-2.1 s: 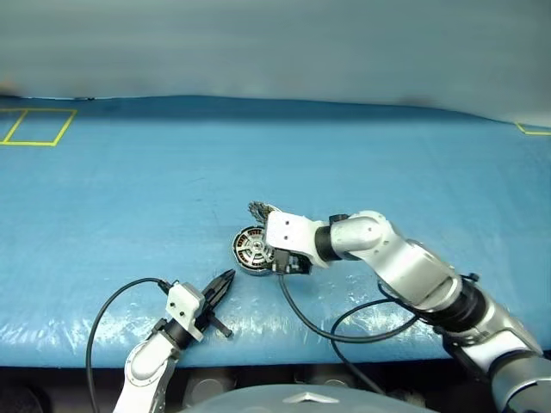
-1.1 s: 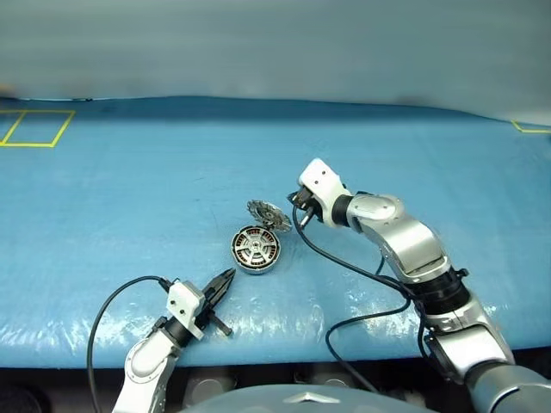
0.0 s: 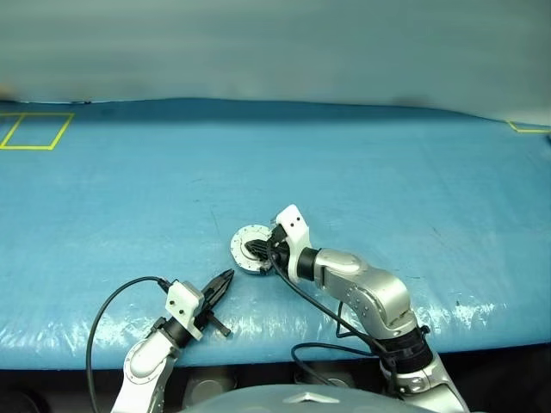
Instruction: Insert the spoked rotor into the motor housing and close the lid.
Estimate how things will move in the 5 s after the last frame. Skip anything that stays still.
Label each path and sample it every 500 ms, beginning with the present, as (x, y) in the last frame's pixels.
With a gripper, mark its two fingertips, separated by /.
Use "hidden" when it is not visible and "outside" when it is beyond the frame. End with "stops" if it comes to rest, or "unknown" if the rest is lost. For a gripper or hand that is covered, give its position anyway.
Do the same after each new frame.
left gripper: (232, 269)/(234, 272) (232, 269)/(234, 271) (231, 269)/(233, 272) (231, 269)/(233, 272) (231, 270)/(233, 273) (231, 271)/(233, 273) (231, 270)/(233, 273) (209, 241)/(211, 244) (233, 231)/(234, 235) (242, 235)/(242, 239) (247, 236)/(246, 241)
right gripper: (244, 245)/(247, 243) (239, 257)/(254, 233) (239, 261)/(256, 229) (239, 256)/(256, 229) (238, 254)/(254, 229) (237, 252)/(254, 227) (240, 251)/(257, 227) (242, 251)/(257, 227) (242, 251)/(257, 227) (243, 250)/(259, 227) (274, 239)/(298, 233)

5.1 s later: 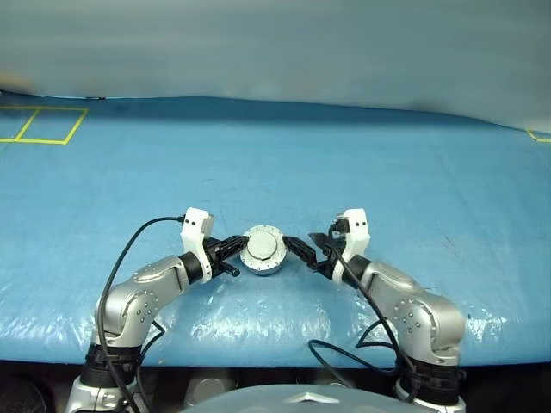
round motor housing with hinged lid: (263, 250) (263, 250) (256, 250) (252, 250) (255, 223) (243, 208) (227, 218) (221, 208) (215, 178) (224, 174) (212, 188)
left gripper: (248, 237)/(247, 241) (248, 237)/(247, 241) (242, 236)/(240, 241) (239, 231)/(238, 238) (232, 213)/(228, 225) (228, 200)/(228, 224) (232, 198)/(230, 223) (229, 190)/(227, 212) (219, 163)/(220, 179) (231, 161)/(229, 179) (221, 179)/(217, 199)
right gripper: (282, 237)/(308, 234) (270, 251)/(276, 261) (268, 253)/(273, 262) (263, 256)/(269, 266) (265, 231)/(269, 243) (255, 216)/(260, 229) (245, 225)/(251, 239) (257, 231)/(269, 236) (277, 244)/(310, 223) (275, 249)/(307, 230) (271, 265)/(301, 248)

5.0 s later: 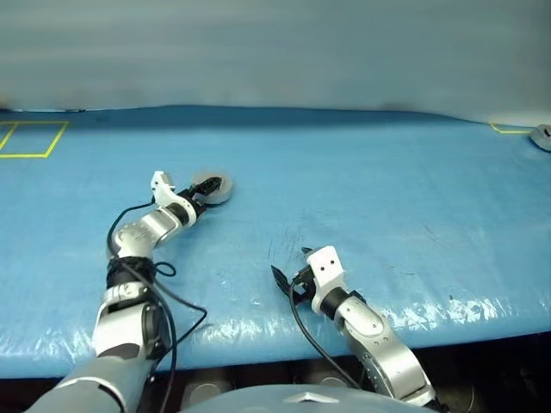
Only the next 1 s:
left gripper: (221, 179)/(217, 199) (189, 233)/(217, 234) (191, 223)/(226, 237)

